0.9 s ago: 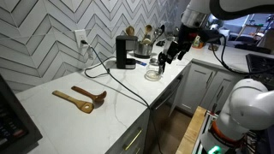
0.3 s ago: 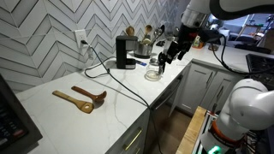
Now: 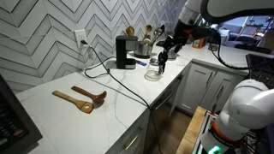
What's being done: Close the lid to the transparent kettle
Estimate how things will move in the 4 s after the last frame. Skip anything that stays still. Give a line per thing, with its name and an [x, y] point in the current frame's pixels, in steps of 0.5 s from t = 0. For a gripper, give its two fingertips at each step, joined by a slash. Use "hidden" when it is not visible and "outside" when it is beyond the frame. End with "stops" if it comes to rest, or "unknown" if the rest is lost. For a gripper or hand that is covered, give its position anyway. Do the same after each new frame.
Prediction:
black kettle lid: [162, 57] [162, 57] [162, 57] [162, 57] [162, 57] [162, 57] [160, 59] [157, 61] [157, 61]
gripper: [174, 53]/[164, 56] [172, 47]/[161, 49] [172, 45]/[162, 46] [172, 51]/[164, 53] [171, 55]/[163, 56] [168, 55]/[160, 56] [164, 56]/[157, 57] [162, 56]/[155, 57] [163, 52]/[156, 53]

